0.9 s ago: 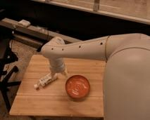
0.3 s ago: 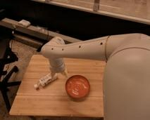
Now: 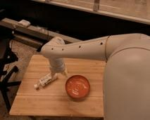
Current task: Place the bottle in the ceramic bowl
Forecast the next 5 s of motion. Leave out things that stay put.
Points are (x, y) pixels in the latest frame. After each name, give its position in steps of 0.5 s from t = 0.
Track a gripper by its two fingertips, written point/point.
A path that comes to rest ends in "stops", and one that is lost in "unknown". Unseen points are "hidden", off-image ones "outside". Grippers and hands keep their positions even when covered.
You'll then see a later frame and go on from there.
robot's right gripper: (53, 79)/(67, 78) (53, 79)/(67, 78) (53, 79)/(67, 78) (53, 79)/(67, 78) (53, 79)/(67, 78) (44, 79)/(58, 77) (41, 80)/(54, 77) (38, 80)/(51, 77) (36, 82)/(48, 77) (36, 83)/(47, 78) (41, 84)/(52, 78)

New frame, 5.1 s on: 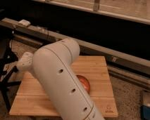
clear plastic bottle with white cap: hidden (51, 81) (49, 80) (47, 80) (47, 80) (49, 78) (53, 77) (64, 80) (74, 82) (76, 83) (76, 85)
robot's right gripper: (42, 84)/(53, 79) (45, 83)/(57, 79) (43, 80)/(56, 78) (42, 80)/(54, 78) (43, 80)/(55, 78) (48, 79)/(52, 79) (54, 78)/(55, 78) (65, 81)/(66, 81) (72, 83)/(80, 83) (69, 82)/(84, 84) (69, 82)/(85, 84)

